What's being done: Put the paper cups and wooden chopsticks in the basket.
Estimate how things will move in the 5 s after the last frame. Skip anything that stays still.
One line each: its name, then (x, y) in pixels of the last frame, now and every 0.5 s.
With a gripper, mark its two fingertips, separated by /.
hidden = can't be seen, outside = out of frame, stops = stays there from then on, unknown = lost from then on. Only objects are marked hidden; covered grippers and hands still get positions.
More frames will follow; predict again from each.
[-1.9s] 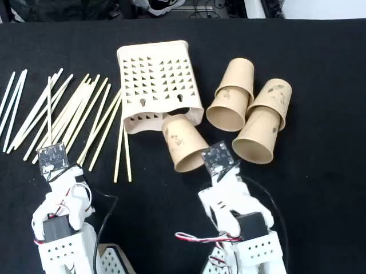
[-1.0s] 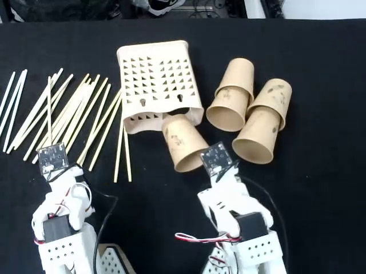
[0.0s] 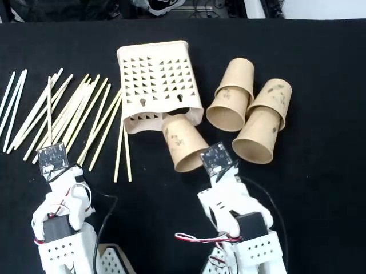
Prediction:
beige plastic basket: (160, 87) (160, 87) (160, 87) (160, 87) (160, 87) (160, 87) (160, 87) (160, 87) (161, 85) (165, 85) (167, 90)
brown paper cup: (185, 143) (185, 143) (185, 143) (185, 143) (185, 143) (185, 143) (185, 143) (185, 143) (185, 143) (174, 153) (151, 160)
left gripper: (79, 194)/(73, 196) (79, 194)/(73, 196) (79, 194)/(73, 196) (83, 193)/(77, 195) (92, 149)/(72, 155) (111, 128)/(83, 131) (132, 135)/(106, 134) (138, 130)/(113, 128) (137, 119)/(124, 118) (135, 108)/(127, 106) (133, 94)/(124, 93)

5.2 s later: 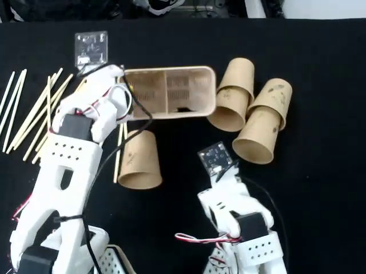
beige plastic basket: (166, 93) (171, 100) (176, 108) (180, 115) stops
brown paper cup: (140, 161) (139, 167) (139, 173) (138, 179) (138, 179) (138, 179) (137, 181) (134, 194) (136, 198) (157, 186) (178, 151)
left gripper: (132, 88)/(122, 87) (141, 91)/(125, 91) (151, 93)/(128, 94) (161, 96)/(132, 97) (116, 93)/(82, 97) (72, 149)/(45, 156) (77, 165)/(53, 173) (77, 167)/(54, 174) (78, 169)/(55, 176) (84, 169)/(60, 175) (92, 171)/(67, 176)
right gripper: (218, 193)/(224, 191) (218, 193)/(224, 191) (218, 193)/(224, 191) (218, 193)/(224, 191) (215, 194)/(221, 188) (190, 198)/(198, 176) (149, 202)/(152, 179) (144, 200)/(145, 180) (147, 194)/(146, 180) (170, 183)/(172, 174) (192, 142)/(195, 135)

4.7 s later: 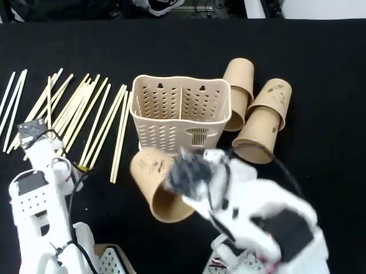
brown paper cup: (164, 186) (188, 128) (215, 103) (211, 104) (207, 106) (204, 106) stops
brown paper cup: (257, 135) hidden (257, 135) (257, 135) (257, 135) (257, 135) (257, 135) (257, 135) (249, 146) (250, 150) (262, 129)
brown paper cup: (229, 107) hidden (229, 107) (229, 107) (229, 107) (229, 107) (229, 107) (229, 107) (210, 97) (195, 89) (196, 89)
brown paper cup: (237, 82) hidden (237, 82) hidden hidden (237, 82) (237, 82) (237, 82) (224, 74) (213, 69) (214, 69)
left gripper: (88, 169)/(63, 175) (96, 172)/(71, 177) stops
right gripper: (177, 180)/(180, 172) (201, 117)/(205, 111) (228, 94)/(234, 89) (225, 95)/(232, 90) (227, 94)/(241, 86) (232, 92)/(254, 80) (244, 137)/(268, 131) (247, 153)/(269, 147) (251, 153)/(263, 148) (262, 150)/(268, 145) (276, 139)/(283, 134)

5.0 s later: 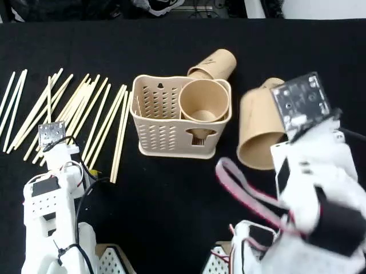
brown paper cup: (262, 129) (242, 100) (215, 104) (211, 101) (207, 97) (204, 98) (204, 102) stops
brown paper cup: (265, 103) (265, 103) hidden hidden hidden hidden (265, 103) (264, 104) (263, 106) (265, 104) (260, 90)
right gripper: (276, 139)/(283, 134) (260, 101)/(266, 95) (232, 95)/(239, 90) (227, 90)/(235, 85) (221, 85)/(230, 80) (224, 81)/(237, 75) (244, 92)/(265, 85) (265, 110)/(285, 105) (269, 112)/(281, 107) (276, 111)/(283, 106) (279, 106)/(286, 100)

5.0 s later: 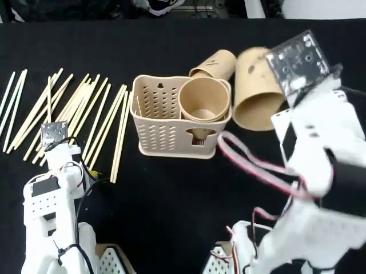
brown paper cup: (260, 90) (220, 94) (219, 118) (216, 130) (200, 146) (167, 198) (138, 241) (138, 241) (128, 239) (123, 235) (119, 231)
right gripper: (279, 106)/(286, 100) (244, 108)/(250, 102) (241, 138)/(247, 132) (238, 153)/(244, 146) (230, 138)/(237, 131) (211, 133)/(219, 124) (183, 174)/(189, 159) (153, 231)/(158, 204) (136, 248)/(136, 218) (132, 245)/(132, 221) (131, 239)/(132, 222)

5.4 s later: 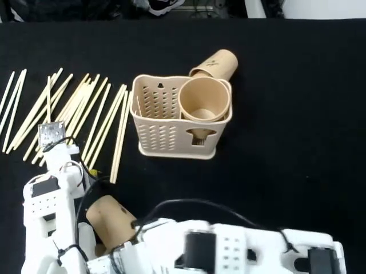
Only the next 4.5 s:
brown paper cup: (116, 227) (116, 229) (135, 213) (161, 184) (180, 154) (200, 124) (207, 107) (204, 98) stops
left gripper: (97, 172)/(72, 176) (97, 172)/(72, 176) (97, 172)/(72, 176) (97, 172)/(72, 176) (97, 172)/(72, 176) (97, 172)/(72, 176) (97, 172)/(72, 176) (97, 172)/(72, 176) (92, 159)/(66, 164) (123, 107)/(91, 110)
right gripper: (130, 234)/(132, 223) (126, 229)/(127, 218) (148, 208)/(151, 197) (176, 180)/(180, 169) (197, 152)/(202, 142) (219, 123)/(224, 116) (230, 106)/(238, 95) (234, 96)/(247, 78) (283, 94)/(306, 91) (282, 94)/(304, 95)

